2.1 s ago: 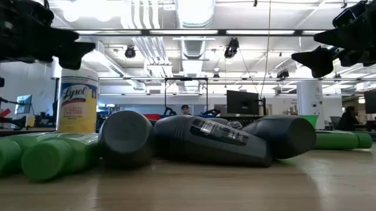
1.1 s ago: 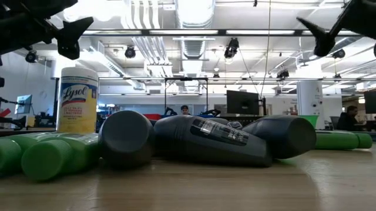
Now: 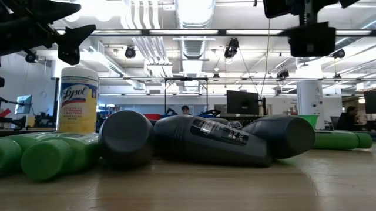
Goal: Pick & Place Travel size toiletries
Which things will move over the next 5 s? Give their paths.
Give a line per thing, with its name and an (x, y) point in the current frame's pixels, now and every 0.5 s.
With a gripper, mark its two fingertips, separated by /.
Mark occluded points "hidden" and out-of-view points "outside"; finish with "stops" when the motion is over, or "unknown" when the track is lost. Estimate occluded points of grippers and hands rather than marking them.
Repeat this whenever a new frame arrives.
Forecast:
green bottle: (336, 140) (336, 140) (336, 139) (338, 140) (339, 140) (340, 141) (340, 142) (341, 142) (340, 139) (319, 119) (236, 91)
robot's right gripper: outside/(280, 36) (323, 93)/(324, 108) (341, 135)/(321, 134) (339, 145)/(318, 139) (338, 151)/(322, 146) (271, 77)/(273, 81) (320, 110)/(324, 117) (313, 149)/(326, 148) (306, 151)/(312, 149) (277, 104)/(284, 109) (218, 99)/(227, 104)

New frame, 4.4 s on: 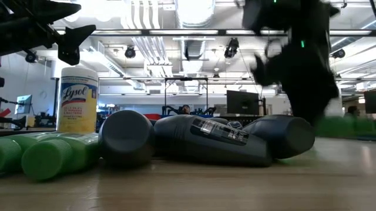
green bottle: (340, 127) (236, 91) hidden hidden hidden hidden hidden hidden hidden hidden hidden
dark gray roll-on deodorant: (276, 137) (276, 137) (276, 137) (276, 137) (276, 137) (276, 137) (279, 137) (281, 137) (283, 137) (288, 137) (285, 102)
robot's right gripper: (299, 131)/(304, 133) (220, 92)/(228, 96) (214, 106)/(230, 112) (244, 87)/(258, 98) (253, 92)/(283, 108) (246, 119)/(293, 137) (246, 145)/(295, 150) (255, 124)/(303, 133) (269, 153)/(308, 155) (276, 156)/(295, 155) (287, 76)/(306, 81)

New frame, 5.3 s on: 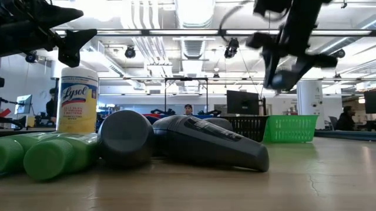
dark gray roll-on deodorant: (199, 136) (199, 136) (199, 136) (199, 136) (200, 136) (206, 136) (218, 127) (232, 113) (245, 98) (297, 87) (292, 99)
robot's left gripper: (95, 34)/(82, 17) (95, 34)/(82, 17) (95, 34)/(82, 17) (95, 36)/(82, 12) (95, 39)/(84, 15) stops
robot's right gripper: (268, 88)/(285, 93) (270, 116)/(290, 120) (251, 93)/(273, 101) (237, 90)/(235, 101) (207, 121)/(198, 120) (218, 135)/(204, 132) (230, 143)/(215, 140) (233, 151)/(222, 148) (260, 104)/(260, 104) (302, 90)/(321, 93) (283, 105)/(299, 108)

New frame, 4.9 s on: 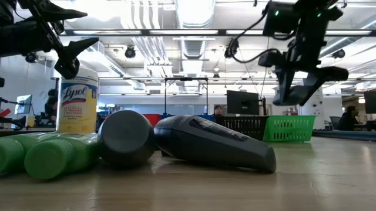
dark gray roll-on deodorant: (293, 96) (291, 92) (291, 96) (291, 112) (290, 120) hidden hidden hidden hidden hidden hidden
dark gray roll-on deodorant: (213, 144) (213, 144) (213, 144) (213, 144) (213, 144) (213, 144) (213, 144) (209, 145) (205, 145) (211, 132) (253, 64)
dark gray roll-on deodorant: (126, 139) (126, 139) (126, 139) (126, 139) (126, 139) (126, 139) (126, 139) (117, 139) (108, 139) (100, 139) (99, 139)
green bottle: (64, 155) (64, 155) (64, 155) (64, 155) (64, 155) (64, 155) (64, 155) (54, 156) (43, 156) (35, 156) (35, 156)
green bottle: (21, 153) (21, 153) (21, 153) (21, 153) (21, 153) (21, 153) (21, 153) (17, 153) (13, 152) (9, 152) (9, 152)
robot's right gripper: (284, 102)/(300, 106) (285, 96)/(298, 99) (281, 108)/(294, 109) (282, 118)/(298, 118) (280, 107)/(300, 109) (250, 65)/(264, 83) (206, 89)/(214, 106) (173, 129)/(199, 129) (177, 142)/(200, 139) (181, 169)/(199, 161) (216, 82)/(232, 89)

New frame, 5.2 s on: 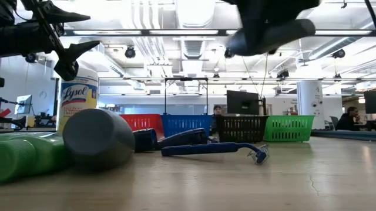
dark gray roll-on deodorant: (270, 37) (274, 82) (279, 108) hidden hidden hidden hidden hidden hidden hidden hidden
dark gray roll-on deodorant: (99, 139) (103, 139) (101, 139) (102, 139) (102, 139) (102, 139) (101, 139) (102, 139) (102, 139) (114, 140) (125, 140)
robot's left gripper: (97, 45)/(89, 21) (97, 45)/(89, 22) (97, 45)/(89, 22) (97, 45)/(89, 22) (97, 44)/(89, 19) (96, 46)/(90, 20) (84, 60)/(78, 31) (75, 71)/(61, 47) (103, 65)/(68, 47) (151, 106)/(104, 112) (148, 150)/(100, 160)
robot's right gripper: (252, 52)/(269, 55) (264, 89)/(279, 89) (272, 115)/(291, 114) (240, 87)/(266, 93) (173, 76)/(217, 93) (110, 89)/(168, 113) (115, 84)/(179, 108) (201, 76)/(242, 82) (248, 42)/(273, 49) (275, 50)/(294, 60) (283, 55)/(302, 65)

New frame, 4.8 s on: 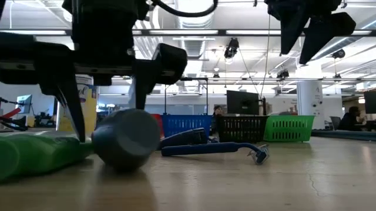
dark gray roll-on deodorant: (126, 140) (124, 140) (120, 141) (141, 141) (145, 142) (160, 123) (175, 104) (223, 52) (239, 38) (254, 25) (254, 25)
green bottle: (37, 156) (32, 158) (18, 156) (26, 154) stops
robot's left gripper: (145, 134)/(96, 143) (141, 161)/(94, 168) (139, 162)/(82, 165) (160, 152)/(101, 157) (149, 164)/(104, 168) (161, 142)/(125, 147) (175, 118)/(147, 122) (217, 70)/(198, 70) (232, 56)/(219, 58) (240, 42)/(230, 44) (239, 43)/(229, 46)
robot's right gripper: (284, 55)/(302, 64) (281, 53)/(302, 65) (269, 47)/(295, 64) (272, 42)/(299, 62) (281, 51)/(312, 78) (336, 3)/outside (301, 16)/(362, 86) outside/(330, 53) outside/(270, 52) (221, 3)/(256, 56) (226, 13)/(251, 49)

